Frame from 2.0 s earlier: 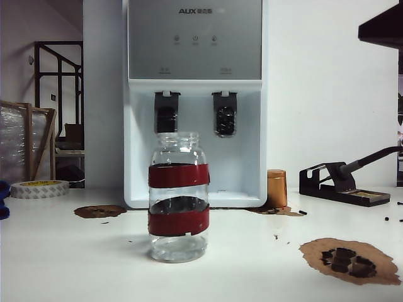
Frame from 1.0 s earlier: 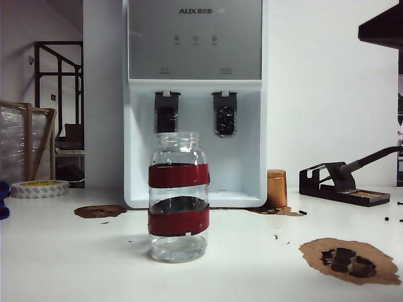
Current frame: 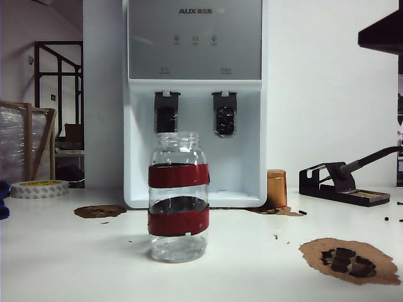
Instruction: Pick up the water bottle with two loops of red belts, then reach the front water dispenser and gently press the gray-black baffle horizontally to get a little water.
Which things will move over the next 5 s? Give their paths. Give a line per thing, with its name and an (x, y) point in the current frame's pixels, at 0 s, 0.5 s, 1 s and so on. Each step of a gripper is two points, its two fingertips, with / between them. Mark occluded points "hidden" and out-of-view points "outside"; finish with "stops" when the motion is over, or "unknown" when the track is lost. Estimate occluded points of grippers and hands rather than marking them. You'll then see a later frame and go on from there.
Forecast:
clear bottle with two red bands: (179, 197) (179, 197) (179, 197) (179, 197) (179, 197) (179, 197) (179, 197) (178, 197) (167, 198) (161, 198) (158, 195)
robot's left gripper: (55, 4)/outside (56, 8)/outside (55, 5)/outside (51, 10)/outside (53, 8)/outside (56, 6)/outside outside outside outside outside outside
robot's right gripper: (364, 36)/(364, 36) outside outside (224, 54)/(262, 86) (204, 121)/(243, 140) (195, 174)/(235, 185) (184, 190)/(224, 197) (177, 203)/(218, 206) (140, 201)/(183, 205) (128, 210)/(173, 214) (125, 200)/(162, 204)

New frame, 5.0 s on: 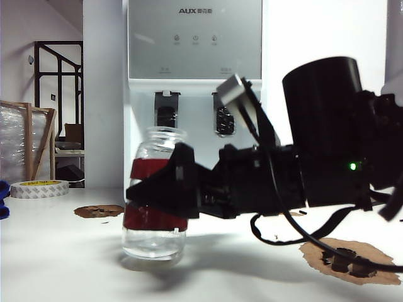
clear bottle with two red bands: (158, 194) (158, 195) (191, 176) (217, 158) (231, 144) (226, 146) (225, 145) (225, 137) (213, 138) (189, 150) (145, 178)
robot's right gripper: (126, 197)/(161, 202) (129, 195)/(160, 198) (155, 165)/(187, 167) (200, 160)/(234, 157) (214, 143)/(246, 140) (210, 148)/(240, 146) (210, 151)/(240, 148) (212, 144)/(242, 140) (203, 147)/(236, 141) (170, 151)/(211, 146) (114, 186)/(159, 181)

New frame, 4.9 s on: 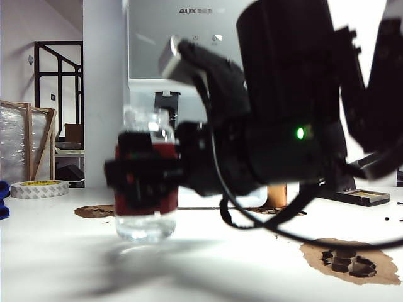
clear bottle with two red bands: (146, 176) (136, 194) (120, 197) (114, 197) (119, 196) stops
robot's right gripper: (115, 179)/(159, 176) (104, 198)/(150, 195) (85, 204)/(131, 195) (85, 204)/(132, 195) (80, 224)/(144, 208) (103, 205)/(165, 192) (171, 136)/(228, 136) (235, 90)/(261, 88) (325, 83)/(325, 83) outside outside

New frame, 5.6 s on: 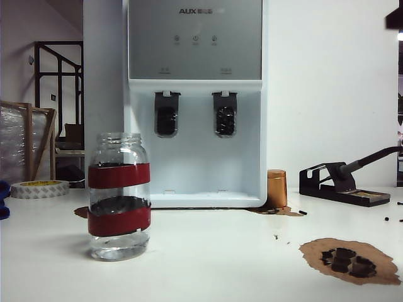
robot's left gripper: (1, 27)/(2, 26) outside outside outside outside outside outside outside outside stops
robot's right gripper: (390, 24)/(390, 24) (401, 102)/(401, 102) (396, 78)/(396, 78) outside stops

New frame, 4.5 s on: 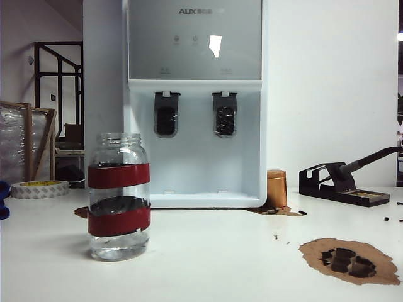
clear bottle with two red bands: (119, 196) (119, 196) (119, 196) (119, 196) (119, 196) (119, 198) (119, 202) (120, 196) (123, 190) (128, 189) (128, 187)
gray-black dispenser baffle: (225, 115) (225, 115) (225, 115) (225, 115) (225, 115) (224, 117) (221, 122) (213, 123) (208, 124) (213, 122) (213, 121)

